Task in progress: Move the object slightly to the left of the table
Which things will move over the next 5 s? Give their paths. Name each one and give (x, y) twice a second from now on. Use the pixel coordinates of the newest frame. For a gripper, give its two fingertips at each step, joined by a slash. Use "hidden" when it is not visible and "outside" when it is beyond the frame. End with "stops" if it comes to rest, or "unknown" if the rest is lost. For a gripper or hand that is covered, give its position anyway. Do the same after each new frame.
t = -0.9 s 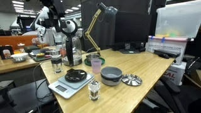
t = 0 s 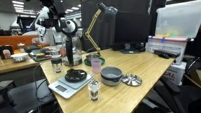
black robot gripper: (58, 32)/(64, 28) (58, 32)/(64, 28) (51, 33)/(59, 30) (45, 35)/(54, 33) (43, 37)/(52, 36) (41, 39)/(51, 38) (41, 45)/(52, 45) (43, 48)/(54, 48) (49, 50)/(60, 50) (51, 53)/(61, 52) (52, 52)/(60, 52)

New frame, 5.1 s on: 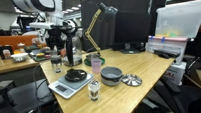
clear shaker with black band: (57, 61) (58, 61) (49, 55) (45, 52) (46, 52) (47, 52) (47, 53) (48, 53) (48, 53) stops
black robot gripper: (52, 52)/(60, 51) (52, 52)/(61, 51) (44, 47)/(52, 46) (41, 44)/(47, 44) (42, 44)/(47, 44) (44, 43)/(45, 45) (46, 44)/(45, 46) (47, 45)/(45, 46) (48, 45)/(44, 47) (49, 46)/(44, 48) (50, 47)/(45, 49)

